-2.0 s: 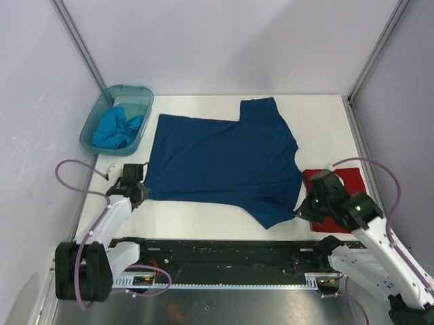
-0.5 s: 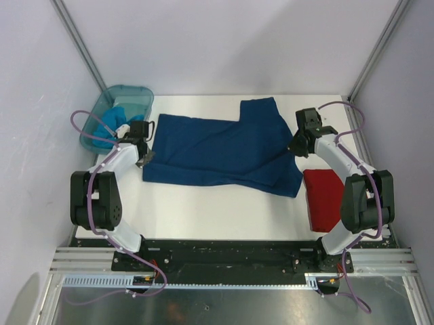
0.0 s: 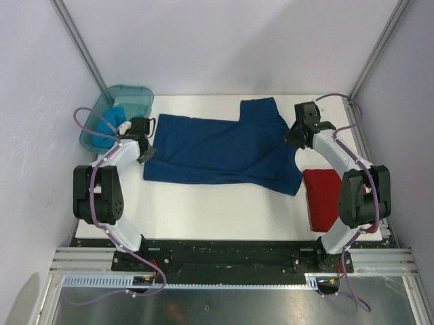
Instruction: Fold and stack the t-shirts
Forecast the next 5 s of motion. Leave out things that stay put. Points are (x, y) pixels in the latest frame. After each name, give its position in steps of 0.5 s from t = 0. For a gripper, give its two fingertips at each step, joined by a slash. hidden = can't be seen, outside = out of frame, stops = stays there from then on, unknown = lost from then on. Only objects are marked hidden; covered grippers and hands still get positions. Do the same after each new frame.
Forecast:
robot's left gripper: (146, 159)/(146, 159) (148, 157)/(148, 157) (147, 156)/(147, 156) (146, 154)/(146, 154) (145, 155)/(145, 155) (147, 158)/(147, 158) (150, 155)/(150, 155) (147, 156)/(159, 147) (150, 160)/(162, 151) stops
robot's right gripper: (289, 142)/(289, 142) (279, 130)/(279, 130) (272, 131)/(272, 131) (283, 134)/(283, 134) (288, 136)/(288, 136) (293, 137)/(293, 137) (291, 134)/(291, 134) (274, 137)/(282, 139) (270, 158)/(276, 160) (266, 162)/(272, 164) (268, 161)/(268, 161)

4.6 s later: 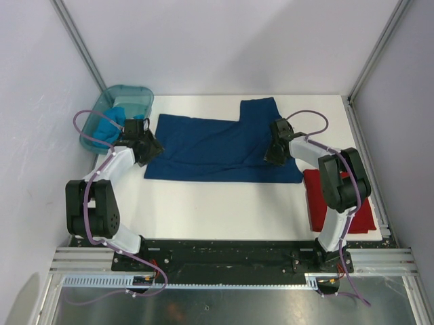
robot's left gripper: (150, 160)/(161, 152) (150, 160)/(161, 152) (151, 161)/(162, 153) (154, 164)/(165, 156) (162, 162)/(172, 156) (160, 165)/(169, 159) (147, 175)/(153, 170) (142, 182)/(148, 176) (142, 184)/(148, 177) (143, 182)/(148, 177) (142, 179)/(148, 172)
robot's right gripper: (267, 162)/(271, 164) (265, 154)/(265, 154) (245, 136)/(245, 136) (235, 137)/(247, 139) (266, 134)/(271, 136) (278, 156)/(281, 157) (286, 172)/(287, 173) (291, 174)/(293, 175) (291, 177)/(295, 179) (293, 187)/(297, 189) (293, 188)/(297, 190)

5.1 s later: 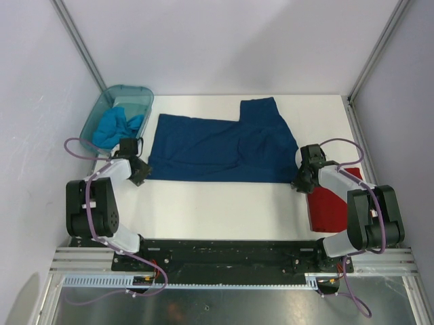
navy blue t-shirt: (227, 146) (227, 146) (227, 146) (227, 146) (226, 146) (224, 153) (224, 177) (224, 181) stops
robot's left gripper: (143, 181)/(148, 175) (144, 178)/(145, 177) (144, 177)/(144, 177) (144, 177)/(144, 177) (143, 177)/(143, 177) (137, 180)/(137, 180) (132, 202)/(132, 202) (126, 200)/(135, 190) (150, 158)/(160, 154) (157, 133)/(164, 132) (155, 137)/(162, 135)
robot's right gripper: (294, 188)/(297, 190) (293, 186)/(300, 190) (295, 180)/(302, 184) (294, 181)/(301, 185) (297, 180)/(300, 181) (297, 185)/(297, 185) (298, 219)/(298, 219) (291, 207)/(300, 213) (278, 174)/(286, 177) (280, 166)/(288, 169) (278, 165)/(286, 168)

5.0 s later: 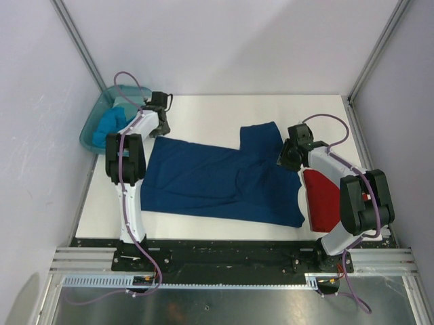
robot's left gripper: (155, 137)/(162, 135) (155, 138)/(161, 136) (157, 135)/(157, 135) (157, 134)/(157, 134) (158, 135)/(158, 135) (158, 135)/(158, 135) (157, 135)/(157, 135) (157, 135)/(157, 135) (157, 134)/(157, 134) (151, 128)/(151, 128) (145, 141)/(145, 141)
robot's right gripper: (278, 165)/(286, 168) (278, 163)/(285, 166) (282, 156)/(289, 159) (281, 129)/(290, 134) (275, 127)/(284, 131) (273, 126)/(281, 130) (265, 122)/(274, 126) (274, 127)/(274, 127) (275, 127)/(275, 127) (280, 125)/(280, 125) (278, 138)/(278, 138)

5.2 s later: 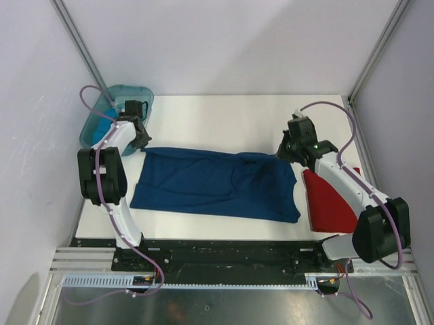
robot's left gripper: (142, 147)/(142, 147) (139, 150)/(139, 150) (137, 169)/(137, 169) (135, 163)/(135, 163) (137, 169)/(137, 169) (133, 169)/(143, 161) (138, 167)/(147, 160) stops
robot's right gripper: (277, 155)/(277, 155) (282, 161)/(282, 161) (279, 187)/(279, 187) (283, 185)/(283, 185) (281, 198)/(281, 198) (270, 192)/(280, 194) (260, 176)/(270, 177) (257, 179)/(263, 180) (258, 181)/(258, 181) (247, 196)/(247, 196) (235, 208)/(243, 207)

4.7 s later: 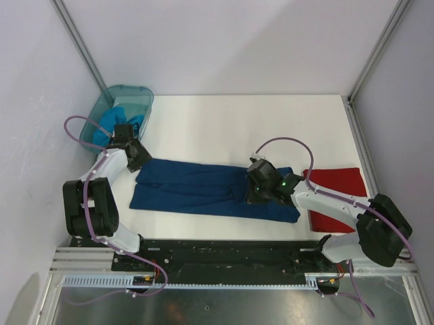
robot's left gripper: (140, 167)/(148, 161) (141, 167)/(149, 160) (142, 166)/(150, 160) (144, 168)/(152, 162) (147, 162)/(154, 156) (151, 162)/(152, 161) (151, 160)/(151, 160) (150, 160)/(150, 160) (145, 151)/(154, 145) (184, 167)/(192, 165) (215, 197)/(222, 198)
robot's right gripper: (246, 201)/(246, 201) (240, 201)/(250, 201) (278, 181)/(286, 183) (280, 180)/(288, 182) (282, 182)/(282, 182) (283, 181)/(283, 181) (286, 183)/(286, 183) (285, 193)/(285, 193) (282, 187)/(292, 190) (270, 216)/(277, 218) (264, 229)/(270, 231)

